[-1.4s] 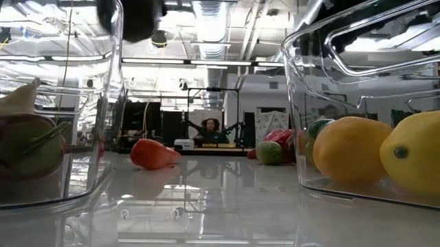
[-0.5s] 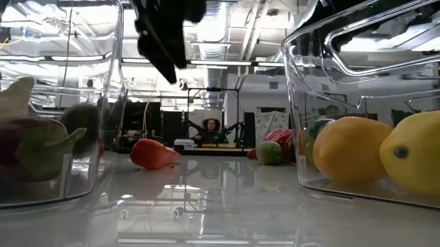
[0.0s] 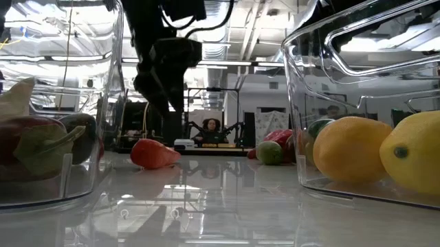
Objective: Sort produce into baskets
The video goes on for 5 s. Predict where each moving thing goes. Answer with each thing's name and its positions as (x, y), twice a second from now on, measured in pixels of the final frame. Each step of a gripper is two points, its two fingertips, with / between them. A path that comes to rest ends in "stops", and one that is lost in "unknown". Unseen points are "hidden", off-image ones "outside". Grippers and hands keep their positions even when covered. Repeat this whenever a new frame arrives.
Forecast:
dark avocado: (74, 139) (69, 138) (65, 138) (60, 138) stops
orange carrot: (154, 154) (147, 154) (139, 153) (132, 153) (146, 150) (155, 139) (147, 30) (52, 4) (27, 10) (38, 55) (43, 117)
robot's left gripper: (168, 118)/(180, 112) (167, 142)/(180, 136) (159, 158)/(168, 156) (160, 159)/(165, 158) (192, 147)/(193, 146) (201, 138)/(201, 137) (221, 15)/(221, 13) outside outside (88, 46)/(80, 39) (99, 53)/(76, 37)
robot's right gripper: (283, 43)/(288, 54) (283, 44)/(288, 55) (283, 44)/(288, 55) (283, 45)/(288, 55) (283, 45)/(288, 56) (283, 46)/(289, 56) (285, 49)/(290, 58) (286, 51)/(291, 60) (283, 56)/(290, 67) (277, 56)/(284, 69) (278, 57)/(284, 69)

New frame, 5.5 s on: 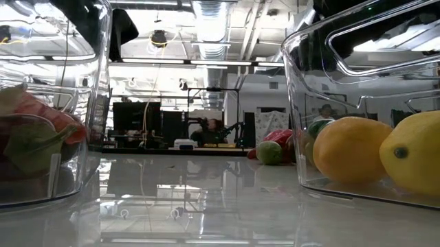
robot's left gripper: (113, 57)/(85, 28) (146, 43)/(127, 16) (194, 75)/(193, 63) (228, 106)/(232, 100) (245, 106)/(248, 103) (247, 93)/(249, 87) (216, 66)/(216, 61) (193, 50)/(195, 43) (183, 10)/(189, 4) outside outside
robot's right gripper: (282, 58)/(288, 69) (299, 53)/(304, 63) (309, 62)/(315, 70) (310, 63)/(315, 72) (308, 61)/(314, 70) (305, 70)/(311, 77) (296, 75)/(304, 83) (294, 80)/(304, 88) (291, 97)/(305, 104) (278, 89)/(293, 98) (266, 111)/(282, 115)

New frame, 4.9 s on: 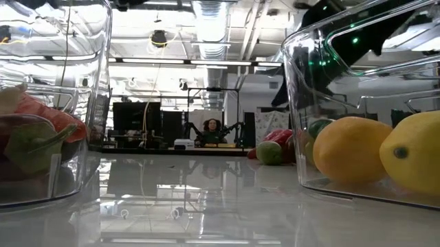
red bell pepper: (281, 145) (281, 145) (283, 145) (285, 145) (282, 137) (279, 89) (236, 63) (189, 33) (129, 12) (74, 31) (49, 84)
robot's left gripper: outside outside (157, 2)/outside (157, 3)/outside (156, 3)/outside (157, 7)/(161, 3) outside outside outside outside outside
robot's right gripper: (270, 106)/(285, 111) (263, 117)/(281, 121) (267, 138)/(285, 142) (273, 139)/(284, 142) (265, 126)/(273, 128) (259, 76)/(265, 81) (225, 36)/(232, 47) (162, 13)/(172, 33) outside outside outside/(67, 10)

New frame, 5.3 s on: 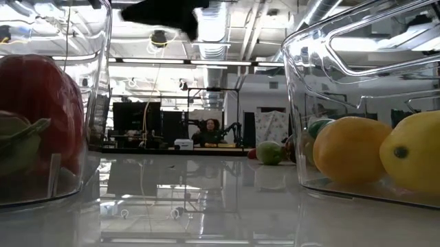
long dark red chili pepper: (276, 153) (276, 153) (276, 153) (276, 153) (276, 153) (276, 153) (276, 153) (275, 153) (253, 131) (200, 66) (133, 18)
robot's right gripper: outside/(123, 19) (226, 79)/(238, 82) (267, 139)/(278, 136) (270, 145)/(280, 141) (260, 140)/(270, 137) (257, 138)/(270, 135) (276, 149)/(289, 144) (283, 158)/(292, 155) (261, 139)/(267, 139) (203, 38)/(208, 50) outside/(119, 12)

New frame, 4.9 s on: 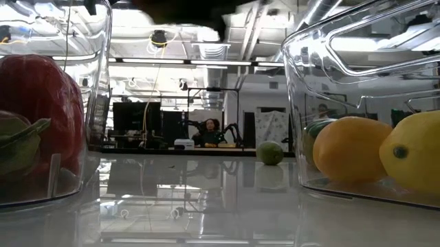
long dark red chili pepper: (155, 7) (45, 60) (40, 70) stops
light green lime: (269, 153) (269, 153) (269, 153) (269, 153) (269, 153) (269, 153) (270, 135) (270, 89) hidden hidden hidden
robot's right gripper: outside/(152, 14) (49, 38)/(69, 59) (147, 66)/(161, 72) (234, 110)/(244, 107) (258, 139)/(269, 132) (257, 152)/(271, 149) (260, 153)/(269, 150) (252, 94)/(256, 97) (367, 49)/(356, 59) (376, 82)/(371, 83) (361, 73)/(359, 80)

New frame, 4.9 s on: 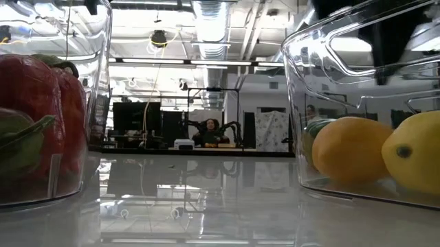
dark green round fruit: hidden hidden hidden hidden hidden hidden (347, 83) (409, 120) (402, 152) stops
robot's right gripper: (387, 77)/(381, 84) (338, 70)/(337, 68) (347, 110)/(358, 107) (372, 142)/(387, 135) (376, 156)/(389, 150) (367, 145)/(373, 142) (351, 47)/(352, 62) outside (394, 84)/(405, 81) (405, 126)/(409, 116) (419, 137)/(413, 120)

